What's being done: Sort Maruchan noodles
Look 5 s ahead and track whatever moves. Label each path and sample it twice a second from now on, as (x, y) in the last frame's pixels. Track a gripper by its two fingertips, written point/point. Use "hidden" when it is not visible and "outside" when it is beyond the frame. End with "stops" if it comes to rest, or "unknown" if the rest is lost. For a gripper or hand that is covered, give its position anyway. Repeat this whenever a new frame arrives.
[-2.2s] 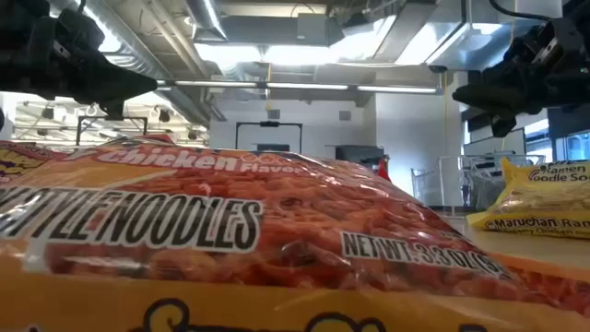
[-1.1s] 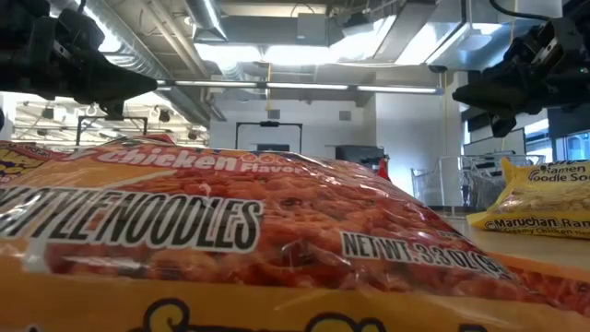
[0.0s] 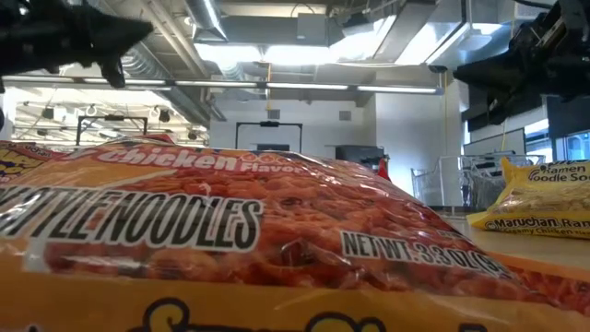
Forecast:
orange Maruchan noodle packet: hidden hidden hidden hidden hidden hidden (287, 145) (281, 148) (300, 118) (317, 122) (326, 91)
robot's left gripper: (152, 23)/(152, 23) (188, 34)/(188, 34) (215, 83)/(215, 83) (195, 137)/(195, 137) (208, 173)/(208, 173) (229, 176)/(229, 176) (244, 159)/(244, 159) (247, 155)/(247, 155) (253, 105)/(253, 105) (252, 98)/(253, 96) (276, 75)/(278, 49)
robot's right gripper: (457, 70)/(457, 70) (432, 71)/(432, 72) (362, 92)/(362, 99) (297, 144)/(303, 156) (291, 161)/(294, 176) (283, 151)/(280, 173) (288, 127)/(276, 156) (282, 141)/(278, 152) (312, 114)/(307, 122) (320, 121)/(315, 128) (332, 76)/(327, 83)

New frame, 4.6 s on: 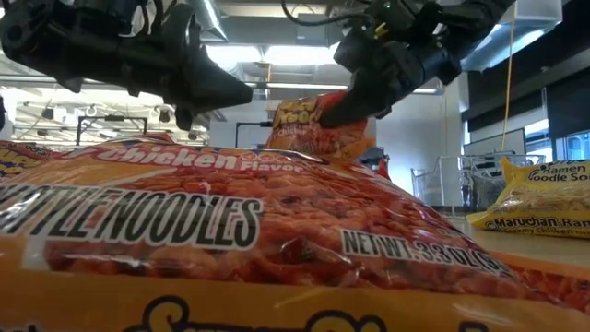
orange Maruchan noodle packet: (319, 130) (327, 81) (333, 53) (330, 46) (326, 49) (320, 74) (318, 82) (325, 79) (363, 75) (424, 92) (442, 134)
robot's left gripper: (253, 97)/(254, 92) (286, 72)/(289, 42) (318, 68)/(323, 37) (324, 72)/(327, 53) (320, 83)/(322, 74) (308, 106)/(312, 102) (307, 108)/(311, 103) (307, 109)/(311, 104) (287, 94)/(291, 84) stops
robot's right gripper: (319, 124)/(315, 130) (338, 67)/(332, 75) (341, 41)/(334, 49) (335, 31)/(328, 40) (361, 38)/(348, 56) (330, 24)/(326, 46) (315, 68)/(313, 85) (312, 83)/(311, 88) (371, 65)/(369, 68) (426, 100)/(425, 98) (442, 139)/(442, 137)

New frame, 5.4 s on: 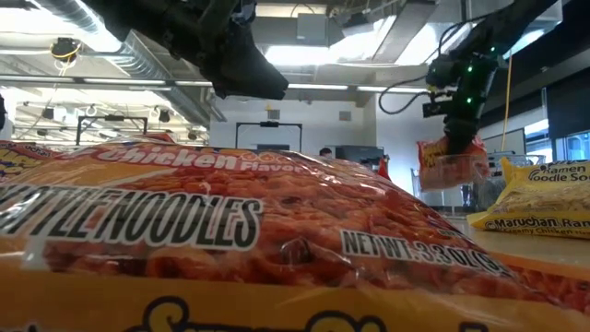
orange Maruchan noodle packet: (453, 163) (450, 173) (448, 182) (453, 182) (456, 187) stops
robot's left gripper: (285, 95)/(288, 87) (285, 95)/(289, 87) (285, 95)/(289, 87) (286, 94)/(289, 86) (287, 92)/(291, 84) (288, 92)/(292, 84) (288, 92)/(292, 84) (287, 93)/(293, 84) (233, 102)/(237, 85) (94, 139)/(101, 134) (53, 167)/(59, 155)
robot's right gripper: (447, 164)/(447, 162) (443, 179)/(444, 178) (441, 182)/(444, 180) (449, 181)/(455, 175) (455, 179)/(461, 173) (448, 173)/(454, 168) (424, 133)/(430, 134) (390, 93)/(388, 101) (393, 88)/(381, 99) (393, 82)/(380, 93) (393, 82)/(380, 93)

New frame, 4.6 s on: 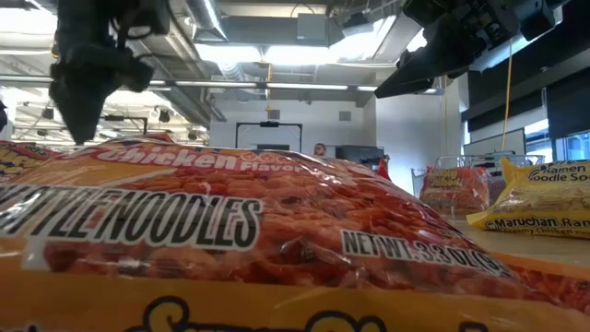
orange Maruchan noodle packet: (15, 166) (15, 166) (11, 169) (33, 160) (147, 123) (265, 102) (311, 97) (335, 89) (361, 85) (388, 81) (396, 61)
robot's left gripper: (79, 145)/(86, 141) (53, 167)/(59, 153) (11, 189)/(15, 174) (27, 174)/(27, 173) (169, 109)/(169, 108) (264, 95)/(264, 94) (307, 87)/(307, 87) (313, 78)/(314, 77) (302, 54)/(304, 43) (295, 61)/(297, 51) (302, 84)/(303, 75)
robot's right gripper: (392, 82)/(380, 93) (393, 82)/(380, 93) (392, 82)/(380, 93) (392, 82)/(380, 93) (381, 70)/(372, 83) (351, 62)/(347, 87) (334, 83)/(336, 103) (334, 97)/(335, 110) (343, 96)/(342, 101) (396, 90)/(394, 94) (412, 72)/(409, 78)

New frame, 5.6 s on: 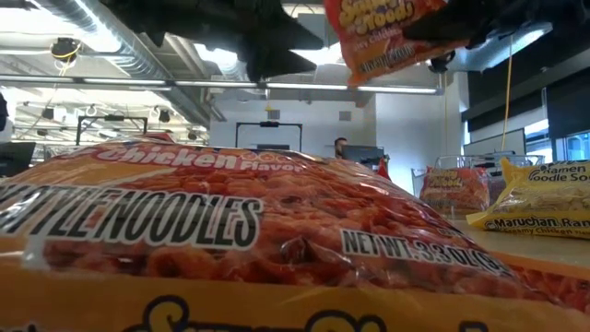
orange Maruchan noodle packet: (391, 24) (371, 8) (350, 7) (344, 20) (331, 69) (327, 85) (361, 82) (403, 78) (447, 98) (456, 144) (460, 176)
robot's left gripper: (319, 63)/(326, 43) (333, 36)/(340, 10) (337, 19)/outside (335, 29)/(340, 17) (312, 101)/(315, 98) (313, 103)/(317, 99) (314, 100)/(319, 95) (297, 80)/(302, 69) stops
robot's right gripper: (402, 31)/(397, 38) (376, 7)/(372, 15) outside/(350, 8) (353, 7)/(347, 23) (371, 33)/(364, 50) (322, 77)/(321, 87) (317, 95)/(316, 97) (365, 72)/(363, 73) (440, 108)/(439, 107) (450, 156)/(450, 155) (456, 183)/(456, 182)

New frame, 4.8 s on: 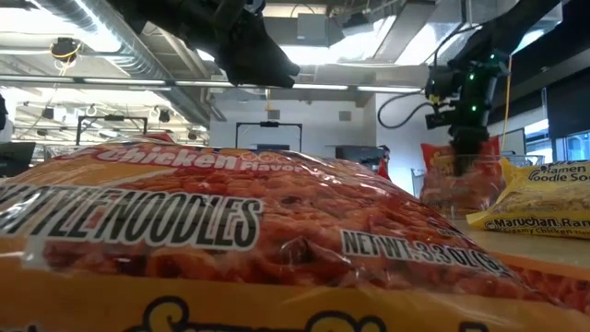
orange Maruchan noodle packet: (461, 172) (459, 184) stops
robot's left gripper: (295, 83)/(300, 73) (295, 83)/(299, 73) (295, 83)/(299, 73) (295, 83)/(299, 74) (294, 84)/(300, 73) (269, 127)/(279, 118) (245, 162)/(256, 157) (241, 188)/(254, 188) (245, 207)/(260, 208) stops
robot's right gripper: (456, 176)/(456, 175) (453, 183)/(453, 181) (451, 176)/(454, 171) (452, 153)/(458, 150) (409, 102)/(410, 111) (356, 102)/(358, 110) (301, 146)/(313, 152) (287, 168)/(299, 174) (294, 180)/(307, 186) (296, 175)/(302, 190) (290, 173)/(291, 187)

